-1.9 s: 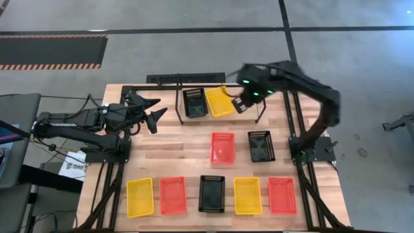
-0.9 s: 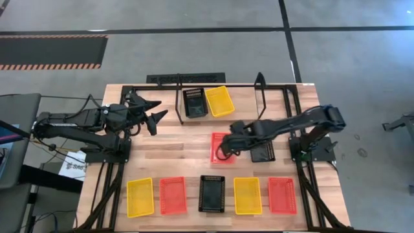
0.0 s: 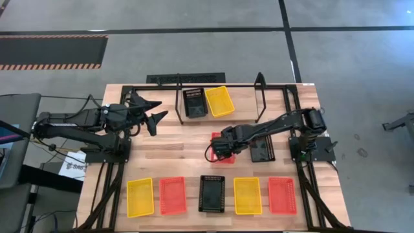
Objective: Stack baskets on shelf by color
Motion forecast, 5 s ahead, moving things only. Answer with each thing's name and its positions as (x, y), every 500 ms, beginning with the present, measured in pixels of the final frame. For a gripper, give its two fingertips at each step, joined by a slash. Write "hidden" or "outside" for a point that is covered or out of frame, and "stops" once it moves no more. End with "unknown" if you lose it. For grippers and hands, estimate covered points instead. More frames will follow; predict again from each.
red basket: (223, 148) (223, 148) (228, 133) (235, 117) (238, 105) (239, 96) (240, 88) (241, 92) (241, 96) (242, 100) (244, 102)
robot's right gripper: (229, 151)/(237, 147) (230, 152)/(236, 149) (233, 151)/(233, 150) (238, 122)/(238, 122) (256, 91)/(256, 91) (250, 83)/(250, 83) (250, 88)/(250, 88) (255, 96)/(255, 96) (252, 99)/(252, 99) stops

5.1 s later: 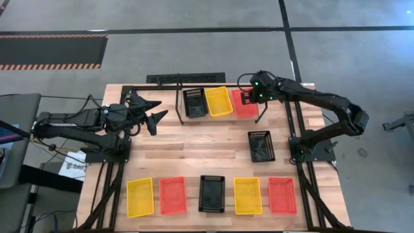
black basket: (261, 146) (261, 146) (261, 146) (261, 146) (261, 146) (258, 146) (245, 145) (230, 136) (224, 124) (219, 115) (215, 109)
robot's left gripper: (162, 102)/(168, 111) (162, 105)/(168, 113) (162, 105)/(167, 113) (162, 106)/(168, 114) (162, 106)/(168, 114) (161, 106)/(167, 113) (180, 123)/(182, 132) (203, 138)/(203, 149) (207, 121)/(208, 127) (208, 125)/(212, 129) (210, 114)/(213, 118)
robot's right gripper: (247, 98)/(250, 98) (235, 102)/(237, 100) (267, 132)/(270, 131) (269, 149)/(272, 149) (268, 150)/(276, 149) (262, 151)/(268, 151) (255, 150)/(255, 150) (237, 134)/(237, 134) (233, 120)/(233, 120) (230, 111)/(230, 110) (224, 111)/(224, 111)

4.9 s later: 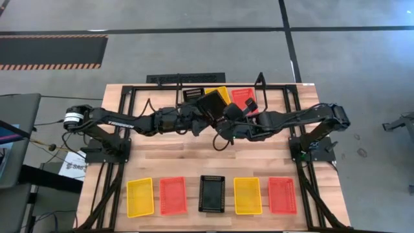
black basket: (215, 109) (213, 112) (210, 114) (194, 118) (189, 98) (203, 99) (210, 100) (206, 96) (205, 95) (204, 98) (200, 97)
robot's left gripper: (210, 116)/(214, 120) (211, 113)/(211, 113) (210, 111)/(210, 111) (193, 115)/(193, 115) (173, 91)/(173, 91) (197, 93)/(197, 93) (198, 97)/(198, 97) (194, 95)/(194, 95) (193, 94)/(193, 94) (191, 97)/(191, 97) (190, 100)/(190, 100)
robot's right gripper: (225, 110)/(225, 110) (220, 117)/(220, 117) (220, 120)/(224, 115) (241, 106)/(251, 96) (273, 88)/(280, 81) (298, 79)/(299, 79) (311, 71)/(311, 71) (318, 75)/(318, 75) (333, 81)/(333, 81) (327, 91)/(327, 91) (326, 93)/(326, 93)

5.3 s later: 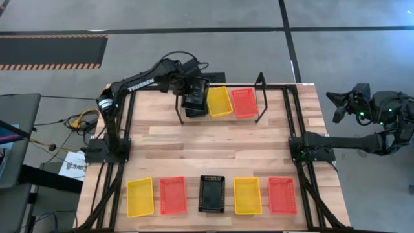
black basket: (195, 94) (195, 92) (202, 99) (198, 100) (187, 99) (189, 111) (197, 96) (190, 96) (196, 93) (197, 98) (194, 95)
robot's left gripper: (185, 94)/(185, 94) (189, 88)/(189, 88) (192, 98)/(192, 98) (186, 102)/(186, 102) (171, 95)/(171, 95) (184, 114)/(184, 114) (194, 101)/(194, 101) (182, 101)/(182, 101) (188, 98)/(188, 98) (190, 105)/(190, 105) (186, 98)/(186, 98)

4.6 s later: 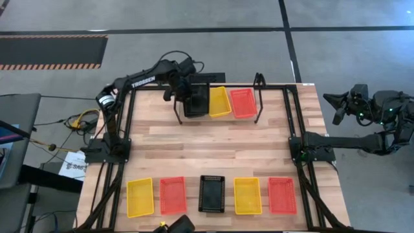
robot's left gripper: (190, 103)/(190, 103) (184, 99)/(184, 99) (188, 101)/(188, 101) (187, 103)/(187, 103) (186, 105)/(186, 105) (184, 107)/(184, 107) (185, 105)/(185, 105) (184, 105)/(187, 105) (190, 97)/(195, 97) (182, 86)/(187, 88) (189, 102)/(194, 105)
robot's right gripper: (322, 95)/(322, 95) (322, 96)/(322, 96) (322, 96)/(322, 96) (322, 96)/(322, 96) (322, 96)/(322, 96) (322, 96)/(322, 96) (321, 97)/(322, 97) (321, 97)/(322, 97) (321, 97)/(322, 97) (320, 97)/(320, 96) (300, 99)/(300, 99)

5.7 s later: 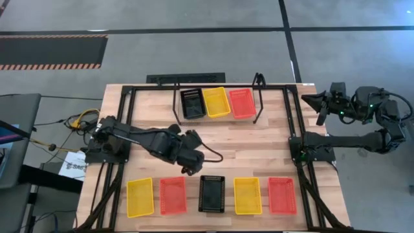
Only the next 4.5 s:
robot's left gripper: (190, 144)/(193, 150) (195, 144)/(199, 149) (205, 142)/(209, 148) (206, 139)/(210, 145) (186, 140)/(190, 146) (167, 162)/(169, 169) (172, 175)/(174, 180) stops

